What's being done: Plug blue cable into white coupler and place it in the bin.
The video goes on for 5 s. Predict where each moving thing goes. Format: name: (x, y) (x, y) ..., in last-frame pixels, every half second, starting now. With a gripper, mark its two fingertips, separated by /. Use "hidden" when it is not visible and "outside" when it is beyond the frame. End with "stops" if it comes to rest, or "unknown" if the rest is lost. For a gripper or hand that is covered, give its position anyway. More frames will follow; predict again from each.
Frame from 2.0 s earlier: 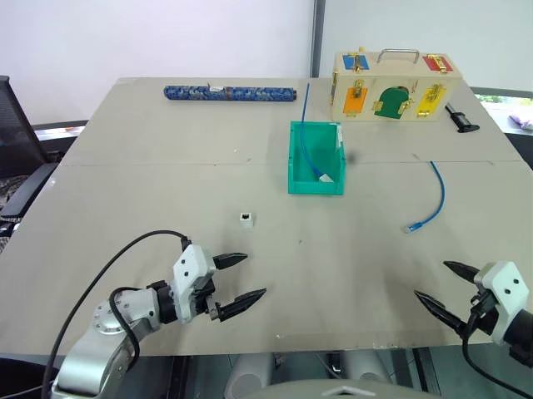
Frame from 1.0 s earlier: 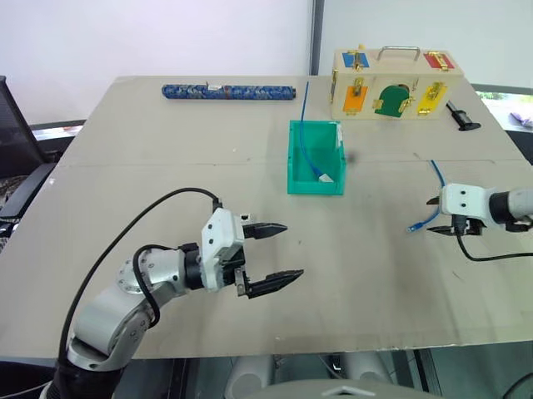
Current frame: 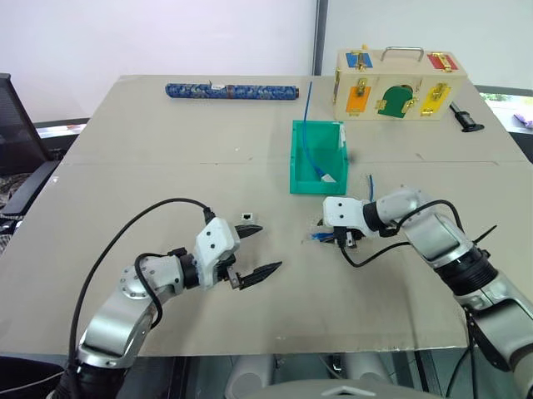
blue network cable: (357, 219) (358, 219) (358, 219) (370, 206) (391, 170) (390, 170) (390, 167) (393, 169) (396, 171) (398, 171) (376, 158)
white coupler: (247, 219) hidden hidden hidden hidden hidden hidden hidden hidden (245, 219) (302, 226)
left gripper: (263, 228)/(282, 262) (292, 218)/(306, 251) (312, 227)/(318, 244) (329, 214)/(331, 219) (332, 187)/(334, 195) (332, 185)/(334, 195) (321, 178)/(329, 203) (298, 191)/(304, 210) (274, 203)/(279, 216) (257, 215)/(261, 224) (313, 225)/(315, 235)
right gripper: (316, 224)/(319, 241) (376, 224)/(363, 267) (406, 240)/(381, 278) (382, 234)/(353, 253) (336, 183)/(329, 188) (337, 186)/(332, 190) (336, 188)/(332, 190) (337, 191)/(334, 194) (339, 195)/(336, 198) (341, 197)/(338, 200) (342, 207)/(338, 213)

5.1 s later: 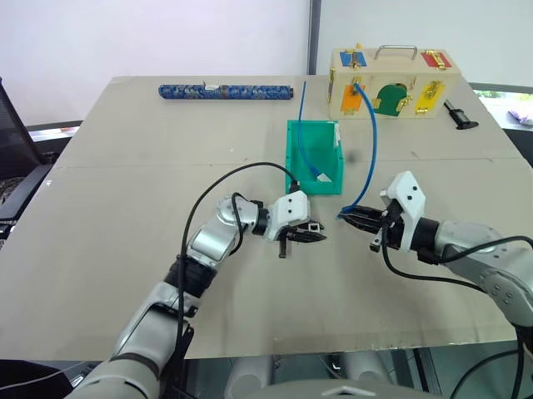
blue network cable: (371, 155) (334, 160) (318, 162) (315, 165) (302, 172) (289, 179) (285, 180) (271, 174) (253, 137) (272, 100) (298, 118)
white coupler: (313, 228) (316, 226) (316, 227) (316, 227) (314, 228) (313, 230) (311, 230) (303, 224) (301, 188) (315, 153) (325, 167)
left gripper: (324, 227)/(326, 238) (325, 225)/(328, 235) (325, 226)/(328, 236) (325, 226)/(328, 236) (323, 227)/(327, 237) (322, 228)/(325, 238) (320, 228)/(323, 238) (314, 222)/(317, 232) (313, 187)/(317, 193) (325, 145)/(329, 148) (317, 151)/(323, 155)
right gripper: (342, 209)/(338, 215) (324, 215)/(321, 222) (316, 215)/(315, 223) (318, 216)/(318, 224) (315, 218)/(315, 226) (311, 220)/(311, 228) (309, 220)/(309, 229) (327, 200)/(319, 222) (371, 182)/(344, 220) (398, 202)/(358, 233) (411, 204)/(368, 233)

